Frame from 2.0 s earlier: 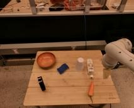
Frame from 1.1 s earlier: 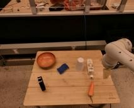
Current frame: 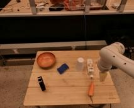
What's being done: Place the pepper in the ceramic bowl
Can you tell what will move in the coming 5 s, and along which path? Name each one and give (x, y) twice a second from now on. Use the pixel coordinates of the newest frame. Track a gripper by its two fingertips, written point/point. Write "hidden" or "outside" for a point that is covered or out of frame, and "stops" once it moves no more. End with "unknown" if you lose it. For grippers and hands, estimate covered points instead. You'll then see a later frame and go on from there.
robot's right gripper: (100, 81)/(95, 66) (97, 84)/(91, 69) (94, 87)/(86, 73) (94, 89)/(85, 75) (95, 90)/(84, 77) (96, 90)/(84, 78) (96, 90)/(83, 79) (96, 90)/(83, 80) (96, 90)/(83, 81) stops

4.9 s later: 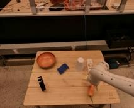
robot's right gripper: (96, 91)/(83, 82) (96, 91)/(83, 83) (95, 92)/(82, 84) (95, 93)/(82, 85) stops

